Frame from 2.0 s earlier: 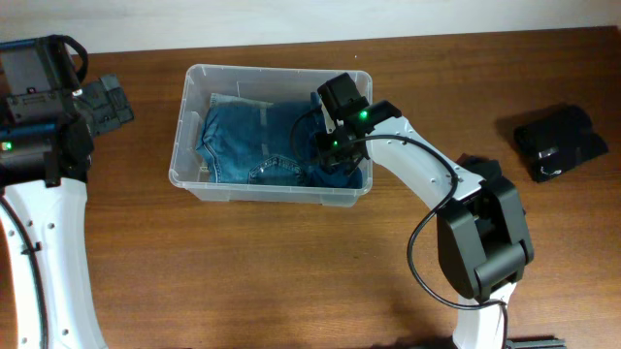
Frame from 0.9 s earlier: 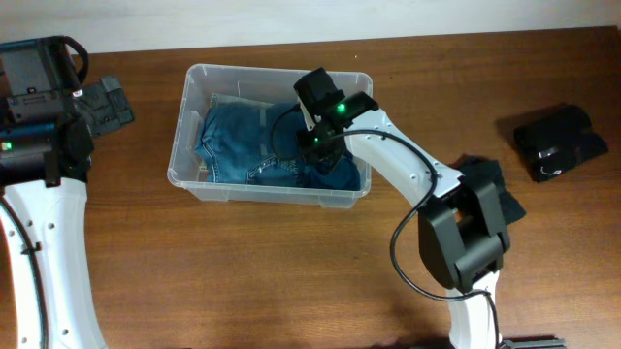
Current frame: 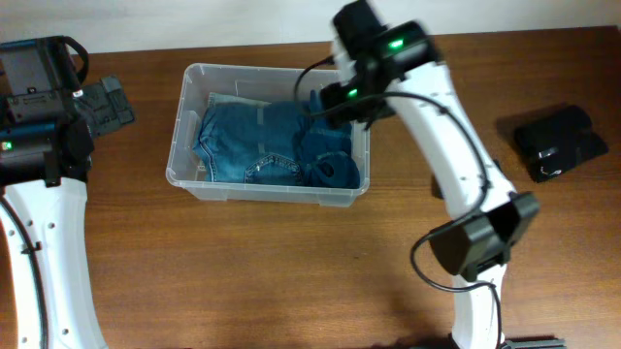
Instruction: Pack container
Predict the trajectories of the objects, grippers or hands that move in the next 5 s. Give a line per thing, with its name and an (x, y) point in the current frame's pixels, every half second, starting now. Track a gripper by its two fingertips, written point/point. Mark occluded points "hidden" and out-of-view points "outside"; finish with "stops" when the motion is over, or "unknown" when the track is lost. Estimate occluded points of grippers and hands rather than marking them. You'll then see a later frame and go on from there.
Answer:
black garment with white logo: (559, 142) (559, 142) (559, 142) (557, 142) (548, 138) (513, 118) (419, 99) (342, 128) (326, 138) stops
robot's left gripper: (48, 120)/(111, 97) (53, 115)/(115, 93) (60, 116)/(121, 94) (63, 116)/(122, 95) (63, 116)/(123, 95) (62, 114)/(122, 93) (61, 110)/(121, 89) (61, 110)/(121, 89) (61, 109)/(121, 88) (61, 109)/(120, 88) (67, 111)/(125, 90)
robot's right gripper: (327, 122)/(360, 115) (496, 88)/(537, 107) (548, 144)/(577, 174) (542, 143)/(560, 167) (539, 166)/(540, 166) (530, 133)/(530, 133) (386, 103)/(386, 103) (328, 131)/(329, 131) (327, 160)/(353, 150) (344, 131)/(347, 130) (341, 167)/(343, 166)

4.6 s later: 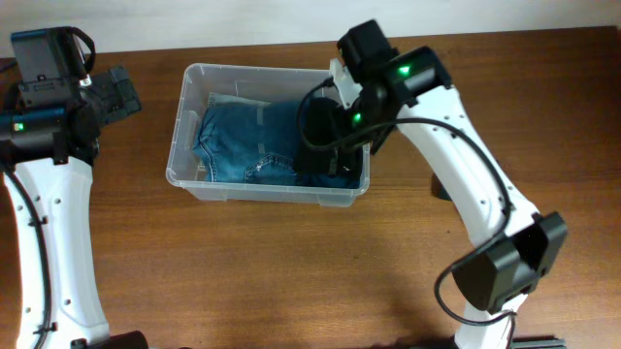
black garment with tape band: (481, 195) (481, 195) (481, 195) (481, 195) (481, 195) (482, 195) (483, 195) (445, 149) (332, 95) (246, 122) (249, 128)
robot's left gripper: (61, 109)/(121, 88) (68, 111)/(126, 90) (67, 108)/(125, 88) (66, 107)/(124, 87) (70, 107)/(128, 86) (75, 107)/(131, 87) (76, 107)/(133, 87) (73, 98)/(130, 78) (60, 101)/(117, 80) stops
robot's right gripper: (344, 136)/(346, 135) (341, 166)/(343, 166) (326, 123)/(359, 112) (443, 107)/(487, 114) (499, 158)/(537, 181) (482, 191)/(512, 216) (488, 204)/(492, 207) (486, 168)/(488, 169) (348, 86)/(351, 85) (258, 133)/(297, 123) (267, 118)/(277, 115)

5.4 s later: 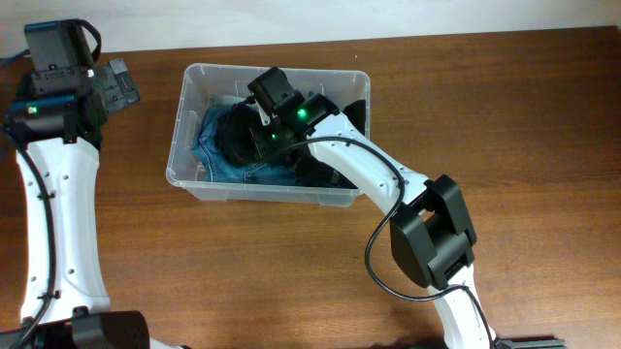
robot's left gripper: (59, 102)/(117, 81) (59, 102)/(117, 81) (59, 102)/(117, 81) (59, 102)/(117, 81) (59, 102)/(117, 81) (59, 102)/(117, 81) (59, 102)/(117, 81) (59, 102)/(117, 81) (59, 102)/(117, 81) (69, 92)/(128, 71) (113, 138)/(169, 125)
robot's right gripper: (259, 143)/(269, 140) (286, 87)/(335, 76) (333, 63)/(383, 57) (401, 32)/(471, 14) (432, 99)/(495, 83) (434, 195)/(488, 185) (425, 215)/(474, 206) stops

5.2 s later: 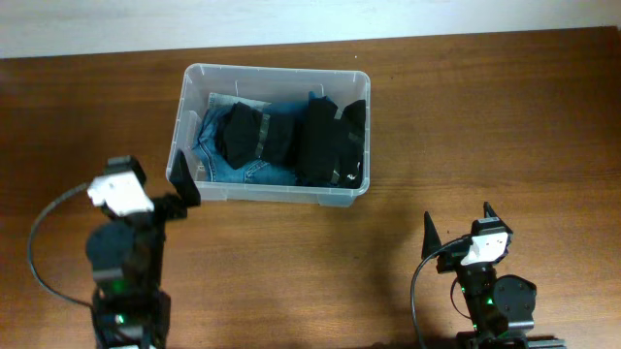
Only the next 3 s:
robot's left gripper: (124, 165)/(180, 155) (136, 211)/(190, 204) (146, 231)/(196, 222) stops

